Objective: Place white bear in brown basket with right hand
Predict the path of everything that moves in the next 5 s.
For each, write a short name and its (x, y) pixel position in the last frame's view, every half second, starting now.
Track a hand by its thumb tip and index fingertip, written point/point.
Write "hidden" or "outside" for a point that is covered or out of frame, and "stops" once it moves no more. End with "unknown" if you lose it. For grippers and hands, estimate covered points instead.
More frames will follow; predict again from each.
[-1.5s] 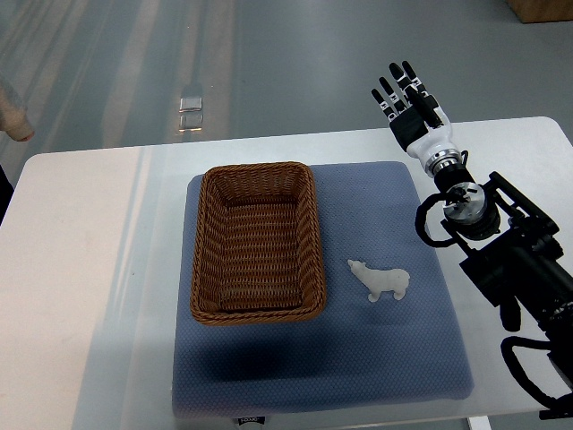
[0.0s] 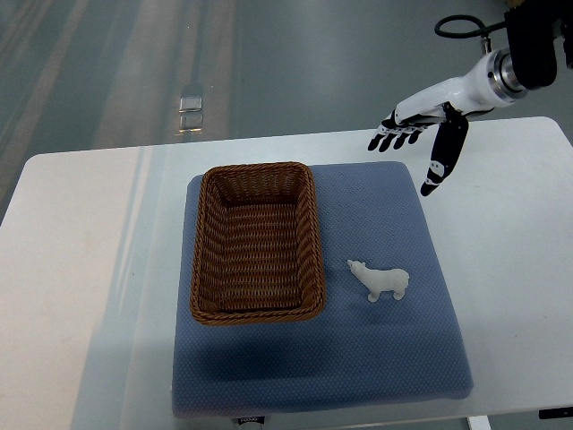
white toy bear: (381, 280) (381, 280) (381, 280) (381, 281) (382, 282) (382, 283) (404, 190) (420, 99) (302, 116) (235, 205) (241, 215)
right robot hand: (424, 193)/(371, 148) (415, 233)/(367, 188) (402, 271)/(363, 224) (393, 289)/(361, 244) (389, 294)/(366, 256) (385, 298)/(371, 267) (400, 208)/(394, 170) (413, 119)/(412, 75) (298, 139)/(293, 95) (235, 223)/(227, 188) (248, 229)/(231, 188)

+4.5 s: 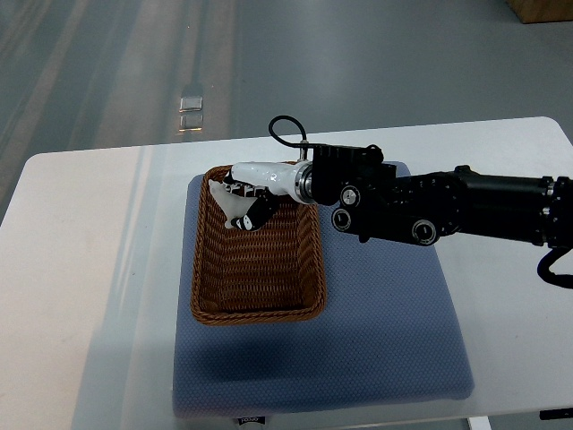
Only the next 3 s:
white toy bear: (235, 205) (241, 215) (246, 224) (250, 232) stops
right robot hand: (235, 223)/(227, 188) (248, 229)/(231, 188) (261, 234)/(234, 187) (282, 228)/(251, 178) (336, 175)/(317, 134) (391, 123)/(383, 90) (423, 92)/(422, 64)

